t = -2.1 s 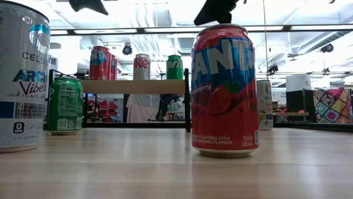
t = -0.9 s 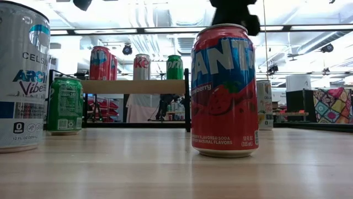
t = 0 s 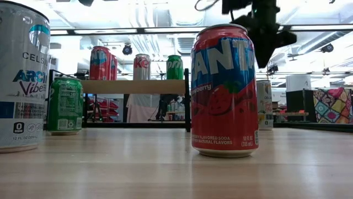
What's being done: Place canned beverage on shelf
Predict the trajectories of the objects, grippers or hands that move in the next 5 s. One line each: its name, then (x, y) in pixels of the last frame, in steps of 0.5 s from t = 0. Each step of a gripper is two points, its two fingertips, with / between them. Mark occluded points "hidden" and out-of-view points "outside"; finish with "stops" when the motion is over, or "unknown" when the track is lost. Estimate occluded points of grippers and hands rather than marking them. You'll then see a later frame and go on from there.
robot's right gripper: (261, 68)/(261, 68) (250, 66)/(250, 66) (254, 68)/(254, 68) (254, 68)/(254, 68) (251, 68)/(256, 68) (249, 69)/(259, 70) (251, 84)/(261, 84) (250, 79)/(260, 78) (249, 75)/(259, 75) (246, 75)/(258, 75) (251, 77)/(266, 76)

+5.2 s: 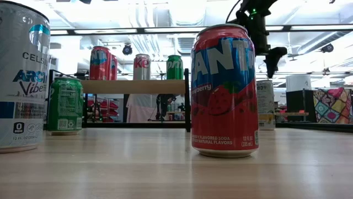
slim silver and orange Celsius can: (265, 105) (265, 105) (264, 105) (261, 98) (245, 64) (215, 31) (196, 32) (188, 33) hidden hidden hidden
robot's left gripper: outside outside outside outside outside outside (161, 10)/(163, 2) (175, 31)/(180, 29) (180, 41)/(186, 42) (181, 39)/(184, 39) outside
robot's right gripper: (252, 79)/(269, 78) (254, 87)/(270, 85) (256, 94)/(271, 92) (259, 91)/(270, 90) (243, 53)/(254, 57) (217, 17)/(226, 28) (199, 20)/(208, 33) (192, 16)/(202, 29) (187, 11)/(197, 25) (185, 0)/(196, 22) outside

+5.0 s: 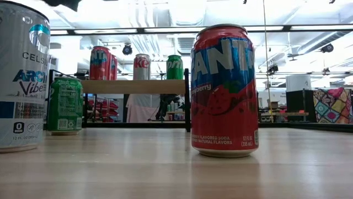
slim silver and orange Celsius can: hidden hidden hidden hidden hidden (142, 2) (157, 14) (154, 36) (153, 45) (152, 51) (151, 53)
robot's left gripper: outside outside outside outside outside outside outside (100, 3)/outside outside stops
robot's right gripper: outside outside outside outside outside outside outside/(153, 3) (144, 20)/(153, 28) (143, 33)/(152, 40) (142, 35)/(151, 41) (141, 41)/(151, 46)

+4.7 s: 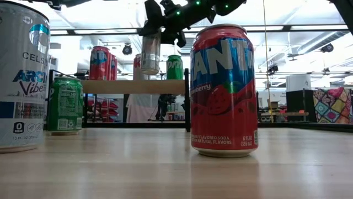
slim silver and orange Celsius can: (151, 51) (151, 54) (151, 56) (151, 56) (151, 56) (151, 56) (151, 56) (151, 56) (147, 57) stops
robot's left gripper: outside outside outside outside outside outside outside outside outside (100, 3)/outside (115, 8)/(118, 2)
robot's right gripper: (141, 34)/(150, 40) (140, 43)/(150, 49) (138, 44)/(151, 50) (140, 37)/(153, 44) (146, 17)/(158, 25) (158, 25)/(165, 29) (165, 33)/(165, 33) (161, 45)/(161, 45) (155, 48)/(155, 48) (160, 41)/(160, 41) (180, 20)/(180, 20)

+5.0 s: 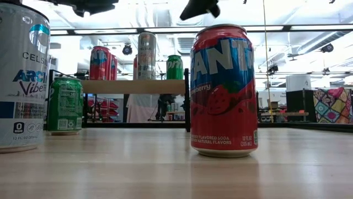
robot's left gripper: (115, 8)/(118, 2) (126, 2)/outside (130, 1)/outside (140, 7)/(145, 3) (145, 19)/(151, 18) (148, 31)/(154, 31) (149, 37)/(155, 37) (148, 35)/(155, 33) (145, 23)/(151, 18) (145, 28)/(152, 24) (146, 39)/(154, 36)
robot's right gripper: (180, 20)/(180, 20) (202, 13)/(202, 13) (213, 18)/(213, 18) (217, 18)/(217, 18) (216, 19)/(216, 19) (216, 19)/(216, 19) (216, 19)/(216, 20) (216, 20)/(216, 20) (216, 24)/(216, 24) stops

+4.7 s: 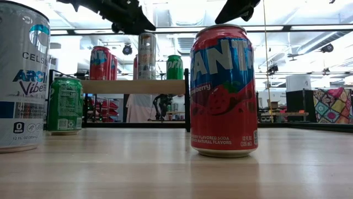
slim silver and orange Celsius can: (147, 57) (147, 57) (136, 54) (111, 45) (85, 37) (67, 39) (70, 49) (70, 51) (70, 53) (70, 55) (70, 58)
robot's left gripper: (146, 33)/(154, 30) (147, 44)/(156, 41) (149, 43)/(155, 41) (138, 19)/(142, 12) (97, 19)/(102, 10) (77, 27)/(82, 20) (75, 33)/(82, 30) (74, 34)/(83, 33) (74, 37)/(85, 38) (73, 38)/(84, 38) (72, 41)/(84, 42)
robot's right gripper: (215, 24)/(215, 24) (216, 24)/(216, 24) (216, 24)/(216, 24) (216, 24)/(216, 24) (213, 20)/(213, 20) (207, 13)/(207, 13) stops

